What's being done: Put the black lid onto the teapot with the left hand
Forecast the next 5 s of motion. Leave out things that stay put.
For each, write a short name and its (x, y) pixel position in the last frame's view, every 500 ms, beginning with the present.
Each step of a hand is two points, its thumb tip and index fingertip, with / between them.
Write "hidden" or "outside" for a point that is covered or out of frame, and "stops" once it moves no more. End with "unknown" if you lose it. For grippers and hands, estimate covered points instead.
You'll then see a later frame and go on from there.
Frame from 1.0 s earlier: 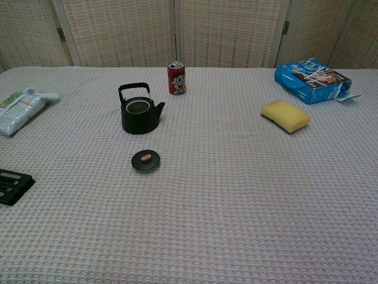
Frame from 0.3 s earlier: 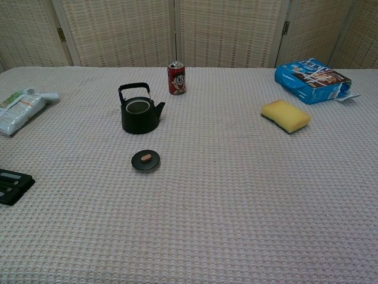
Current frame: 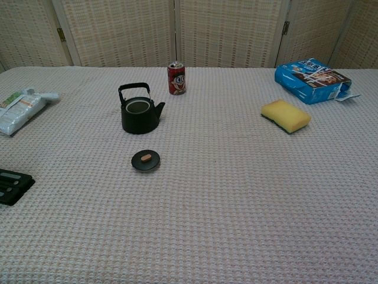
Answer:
black teapot lid: (146, 161) (146, 161) (146, 161) (146, 161) (145, 161) (141, 151) (134, 126) (130, 102) (134, 95) (137, 100) (137, 103)
left robot hand: outside (45, 145)/(88, 109) (98, 158)/(139, 131) (119, 170)/(156, 149) (127, 170)/(159, 153) (128, 160)/(155, 145) (122, 135)/(146, 119) (120, 111)/(142, 95) (124, 103)/(144, 89) (126, 108)/(146, 95) (126, 110)/(146, 97)

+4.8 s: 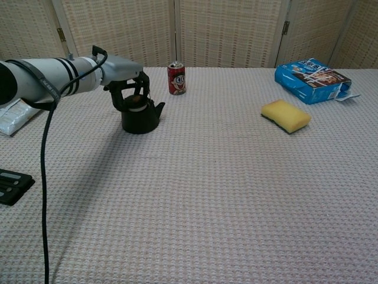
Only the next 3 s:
left robot hand: (126, 109)/(145, 98) (127, 110)/(147, 95) (126, 113)/(147, 94) (115, 124)/(137, 100) (116, 127)/(138, 103) (105, 119)/(124, 93) (86, 100)/(102, 71)

